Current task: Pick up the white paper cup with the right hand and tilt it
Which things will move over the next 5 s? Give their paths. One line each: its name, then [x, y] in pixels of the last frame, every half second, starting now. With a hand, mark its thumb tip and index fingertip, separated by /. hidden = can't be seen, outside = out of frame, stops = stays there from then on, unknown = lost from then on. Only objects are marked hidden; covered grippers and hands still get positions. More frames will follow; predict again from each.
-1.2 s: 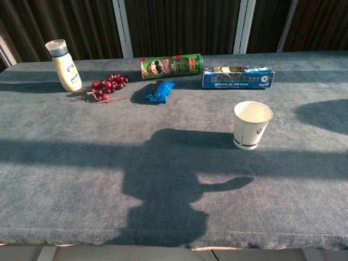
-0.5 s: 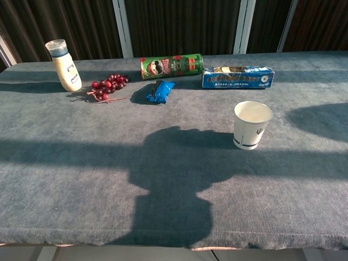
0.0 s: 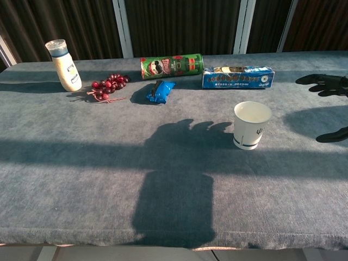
white paper cup: [251, 125] [251, 125] [251, 125] [251, 125] [261, 118] [276, 121] [281, 127] [280, 128] [280, 129] [282, 128] [282, 119]
five-fingered robot hand: [317, 139]/[296, 82] [279, 143]/[263, 89] [258, 141]/[245, 92] [245, 144]/[241, 104] [253, 136]/[249, 101] [279, 139]/[263, 108] [287, 145]/[258, 104] [293, 145]/[262, 98] [302, 141]/[277, 101] [290, 141]/[277, 114] [291, 128]/[275, 104]

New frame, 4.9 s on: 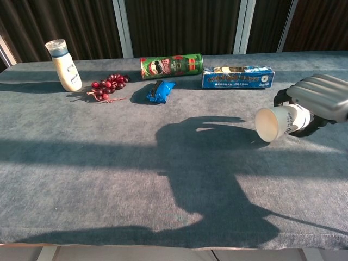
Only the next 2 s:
white paper cup: [282, 122] [284, 107] [276, 119] [270, 127] [266, 128]
five-fingered robot hand: [289, 133]/[276, 107] [299, 105]/[273, 90] [289, 114]/[259, 109] [290, 117]/[251, 104] [301, 116]/[243, 83]

